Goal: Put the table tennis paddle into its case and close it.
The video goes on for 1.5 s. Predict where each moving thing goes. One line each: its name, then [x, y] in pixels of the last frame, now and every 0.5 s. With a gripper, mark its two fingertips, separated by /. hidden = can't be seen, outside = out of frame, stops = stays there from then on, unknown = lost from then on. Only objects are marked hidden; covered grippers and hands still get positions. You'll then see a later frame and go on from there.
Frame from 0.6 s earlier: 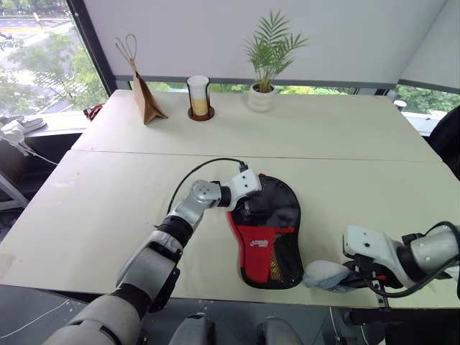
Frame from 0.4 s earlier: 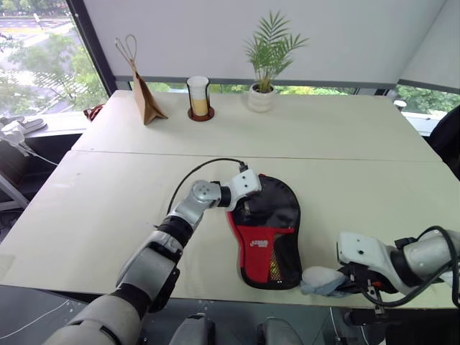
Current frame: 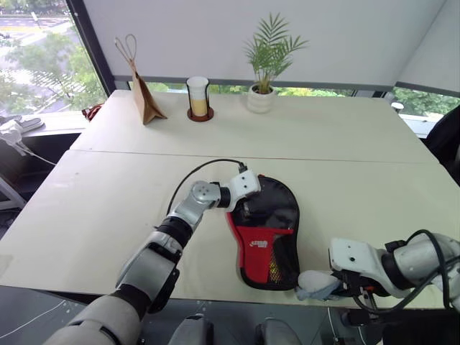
left gripper: [268, 196]/[270, 218] [268, 196]/[270, 218] [258, 193]/[263, 215] [210, 182]/[221, 208]
right gripper: [325, 279]/[328, 293] [327, 259]/[335, 300] [341, 220]/[342, 261] [344, 208]/[336, 245]

